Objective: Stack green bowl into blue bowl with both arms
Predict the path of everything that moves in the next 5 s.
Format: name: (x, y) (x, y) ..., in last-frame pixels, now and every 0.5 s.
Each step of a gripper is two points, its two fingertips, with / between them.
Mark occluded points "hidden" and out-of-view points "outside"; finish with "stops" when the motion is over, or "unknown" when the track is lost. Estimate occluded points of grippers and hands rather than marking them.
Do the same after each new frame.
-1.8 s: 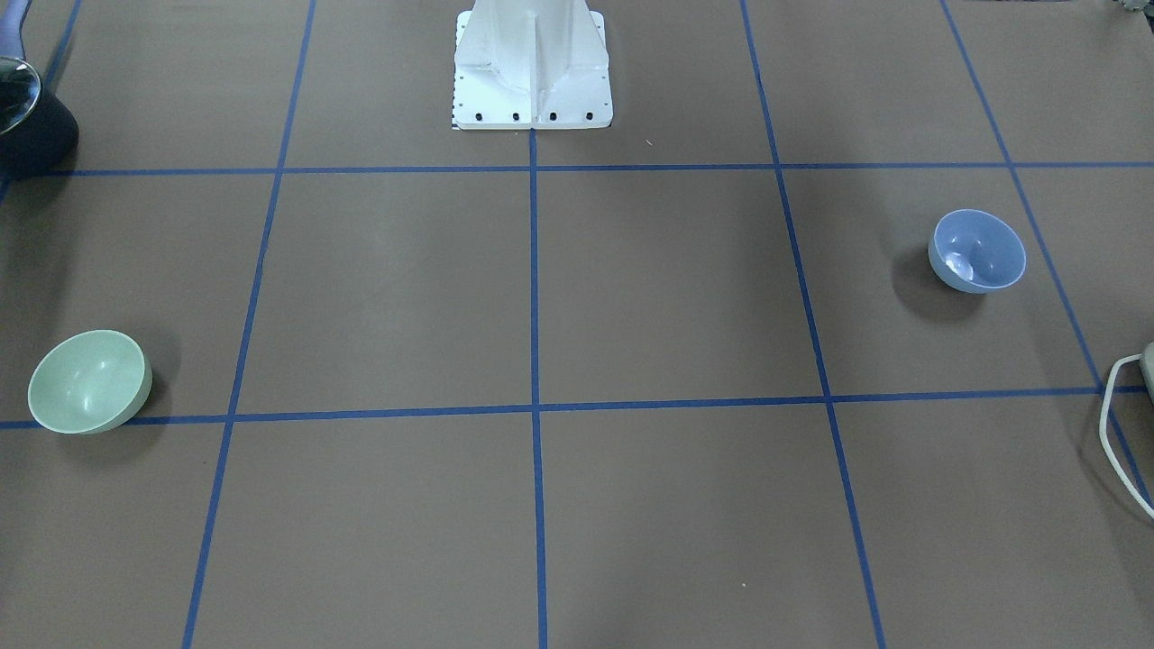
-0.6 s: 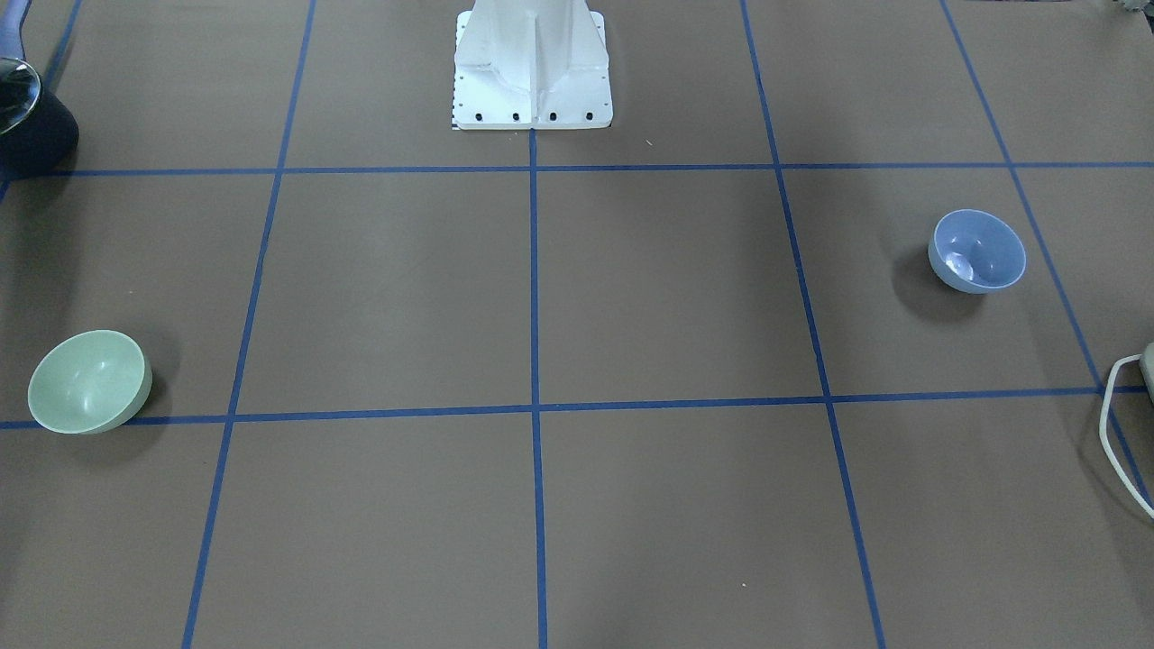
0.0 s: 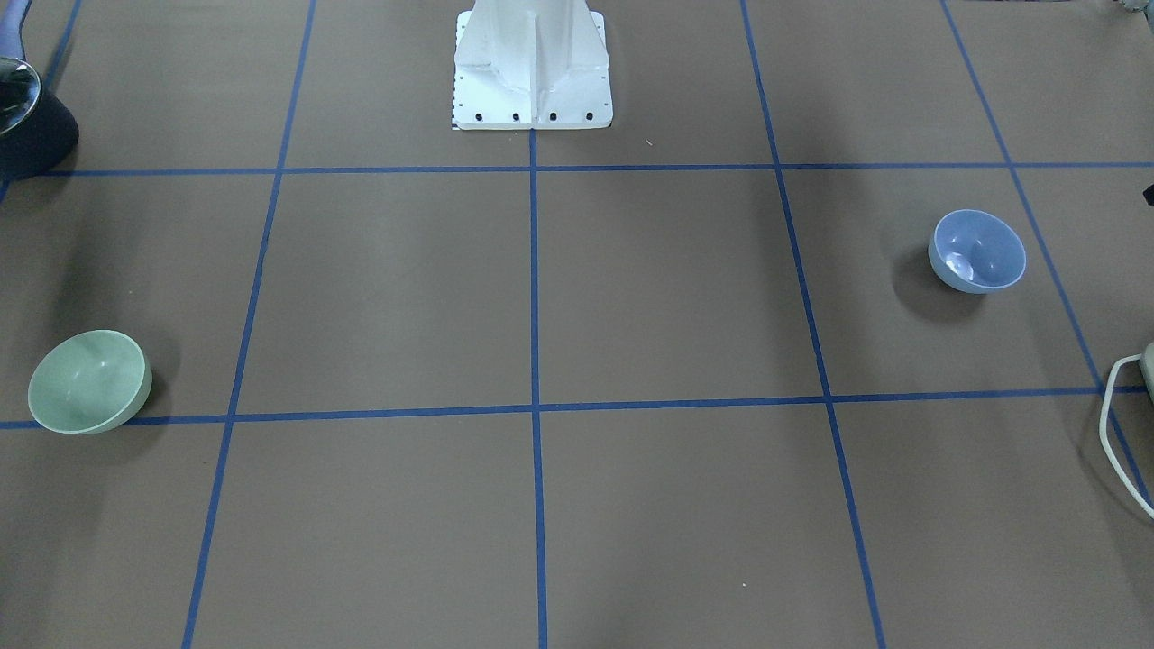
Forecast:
robot's left gripper: outside/(1136, 204) outside/(1096, 229) (1111, 249)/(1054, 241) (1094, 254)/(1038, 245) (1073, 261)/(1019, 252) (1057, 266)/(1004, 257) (1050, 268)/(998, 259) (1041, 271)/(996, 263) (1022, 273)/(993, 268) (1018, 273)/(995, 269) (1006, 272)/(1004, 271)
robot's right gripper: (3, 402)/outside (17, 406)/outside (43, 399)/outside (67, 396)/outside (70, 396)/outside (68, 400)/outside (69, 401)/outside (62, 407)/(16, 420) (52, 413)/(34, 418) (50, 415)/(42, 417) (51, 417)/(45, 419)

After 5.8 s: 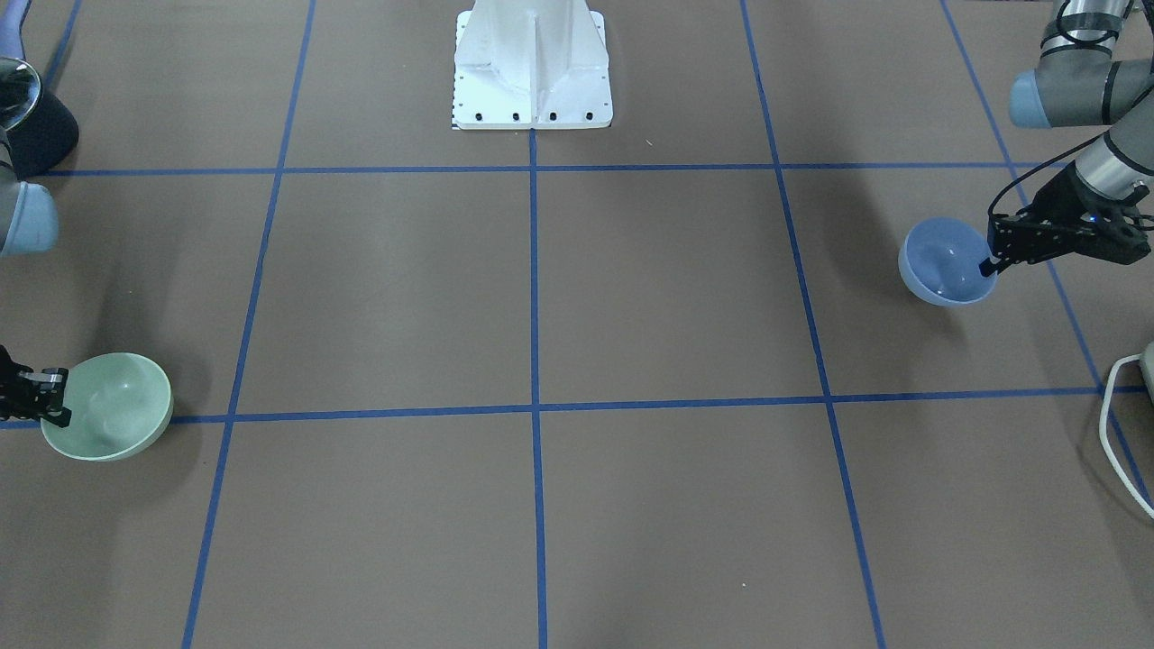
green bowl: (106, 406) (199, 407) (246, 400) (286, 392) (326, 384) (336, 382) (337, 382) (337, 382) (344, 380) (405, 362) (454, 338)
blue bowl: (947, 261) (854, 274) (755, 278) (654, 280) (554, 283) (533, 282) stops
robot's left gripper: (978, 277)/(976, 276) (903, 284)/(900, 284) (710, 280)/(707, 280) (601, 272)/(598, 272) (582, 282)/(579, 283) (578, 282)/(576, 282) (582, 284)/(579, 284) (583, 283)/(579, 283) (590, 279)/(560, 279) (686, 283)/(630, 278) (874, 282)/(810, 270)
robot's right gripper: (77, 423)/(73, 424) (159, 421)/(154, 421) (233, 405)/(229, 406) (268, 401)/(264, 402) (294, 393)/(290, 393) (297, 392)/(292, 392) (297, 391)/(293, 392) (298, 391)/(293, 392) (299, 391)/(294, 392) (342, 381)/(338, 381) (438, 336)/(434, 336)

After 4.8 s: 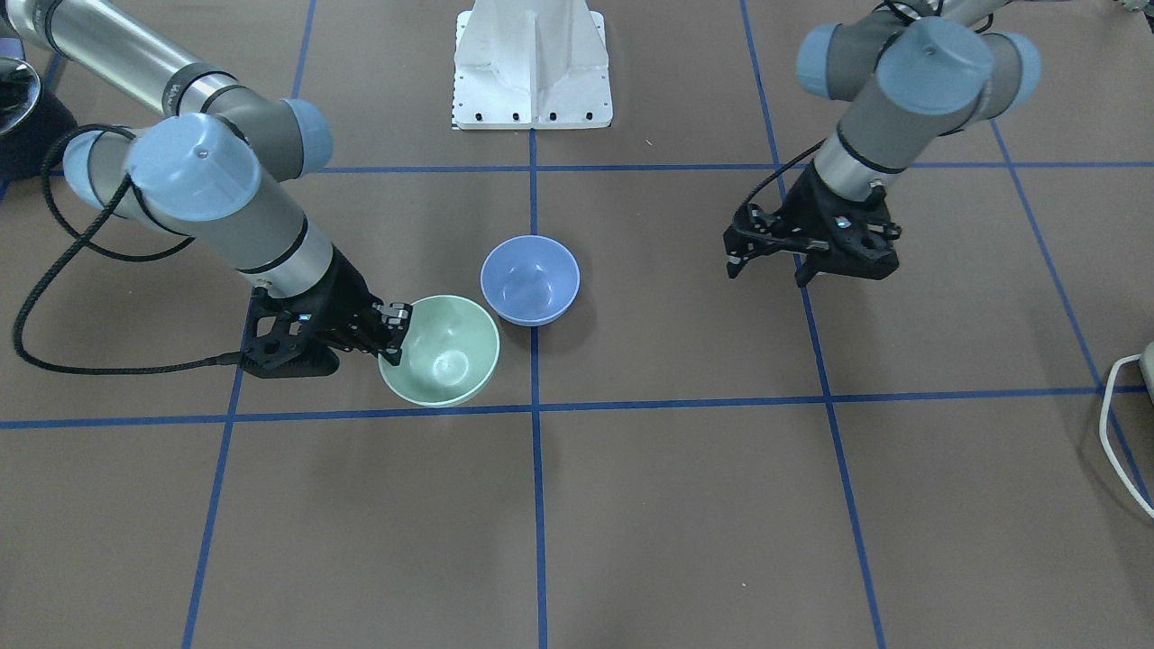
green bowl: (440, 352) (473, 320) (506, 289) (534, 265) (534, 273) (534, 281) (534, 279) (534, 276) stops
robot's left gripper: (794, 283)/(731, 274) (953, 281)/(888, 268) (1017, 279)/(950, 265) (1094, 258)/(1031, 241) outside/(1095, 220) outside/(1123, 201) outside/(1129, 199) outside/(1129, 199) outside/(1144, 195) outside outside
robot's right gripper: (397, 360)/(393, 360) (479, 287)/(475, 288) (494, 261)/(490, 262) (487, 273)/(483, 273) (484, 282)/(481, 282) (490, 289)/(486, 289) (491, 288)/(487, 288) (488, 285)/(485, 286) stops

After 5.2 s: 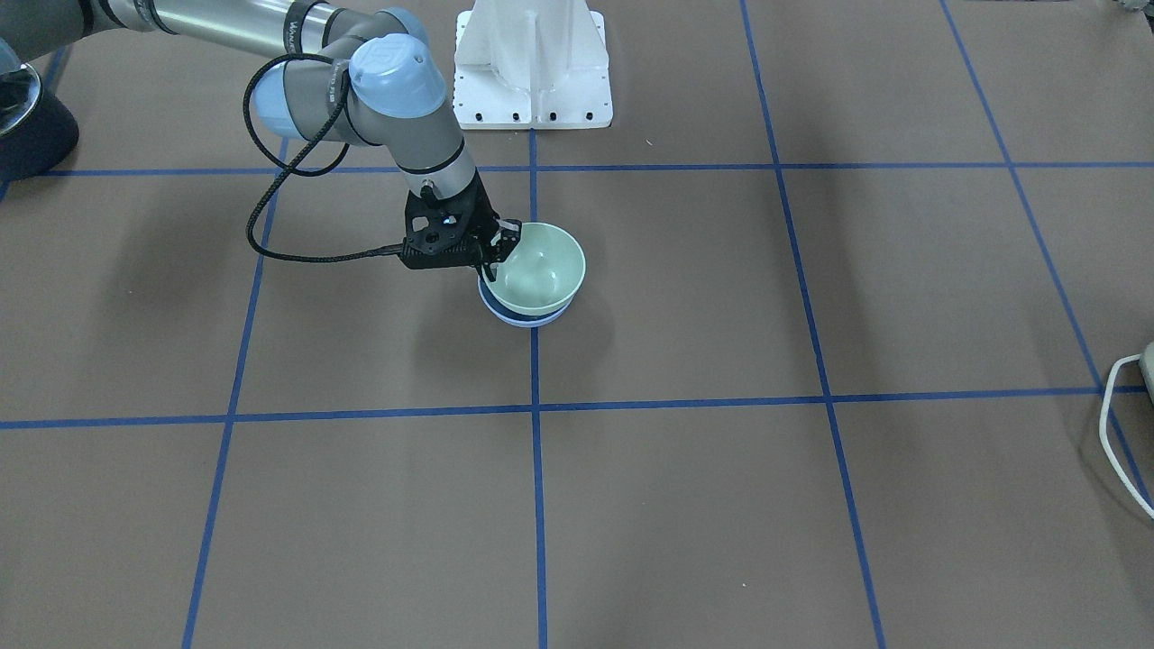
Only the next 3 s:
robot's right gripper: (492, 277)/(489, 278) (502, 276)/(472, 278) (502, 276)/(437, 283) (294, 357)/(214, 372) (11, 404)/outside outside outside

